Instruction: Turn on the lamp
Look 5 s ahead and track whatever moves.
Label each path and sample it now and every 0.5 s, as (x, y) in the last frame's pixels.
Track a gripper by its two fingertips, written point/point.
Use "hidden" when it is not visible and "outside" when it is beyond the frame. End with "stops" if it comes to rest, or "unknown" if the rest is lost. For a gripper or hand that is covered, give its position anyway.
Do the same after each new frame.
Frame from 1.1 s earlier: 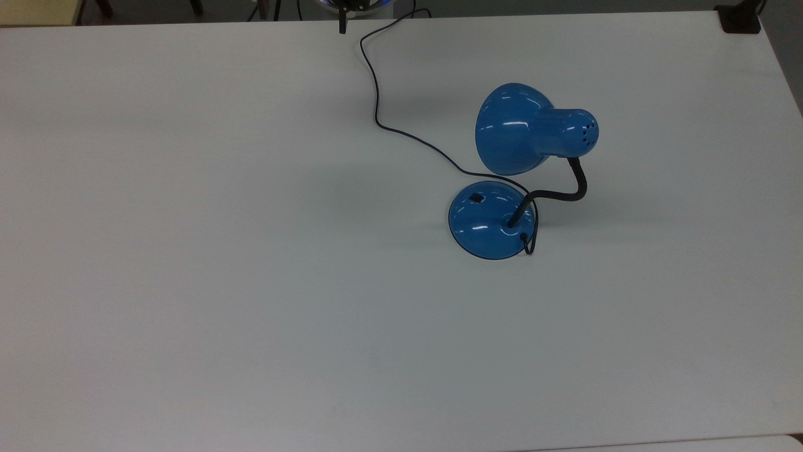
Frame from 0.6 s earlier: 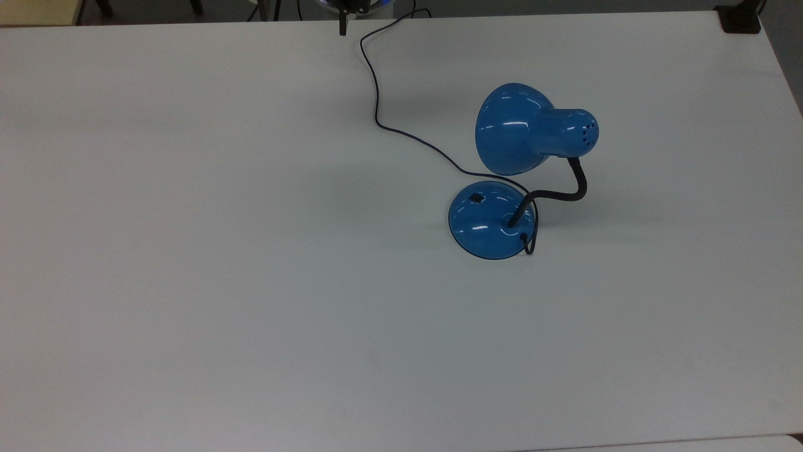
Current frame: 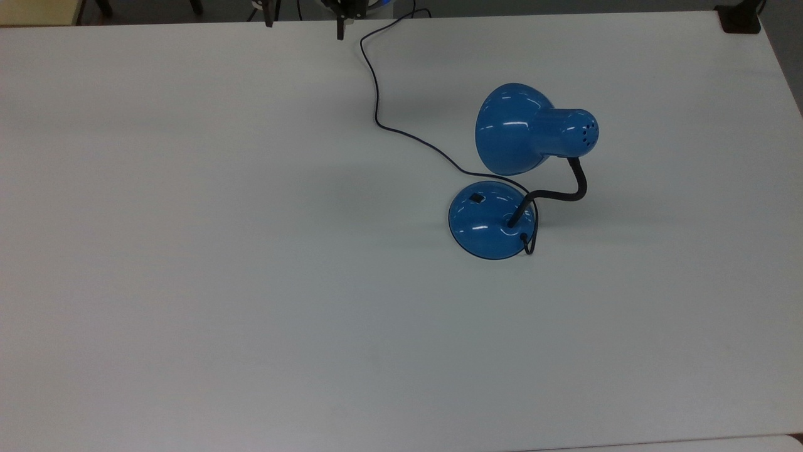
gripper: (279, 24)/(338, 36) (307, 36)/(312, 37) (311, 38)/(312, 38) (321, 49)/(322, 49) (361, 75)/(361, 75) (404, 108)/(404, 108) (429, 138)/(429, 138) (459, 179)/(460, 178) (477, 197)/(478, 197) (482, 202)/(482, 202) (485, 206)/(486, 206)

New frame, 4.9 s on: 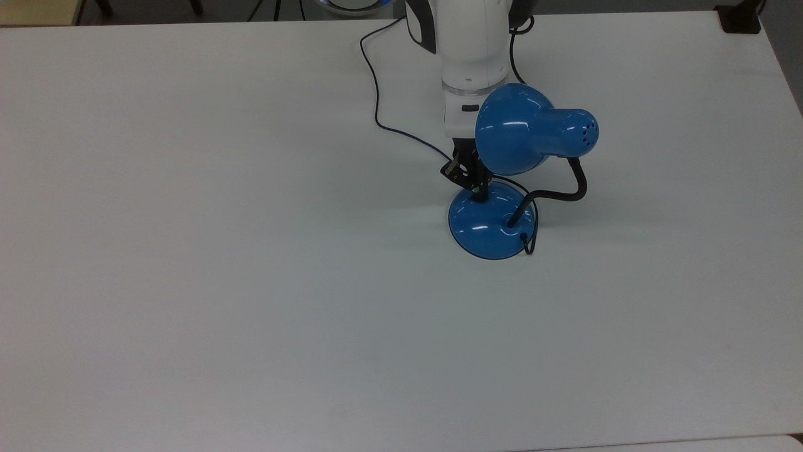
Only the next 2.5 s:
gripper: (485, 206)/(486, 206) (488, 210)/(488, 210) (487, 211)/(488, 210) (446, 176)/(446, 175) (362, 125)/(364, 125) (319, 74)/(341, 76)

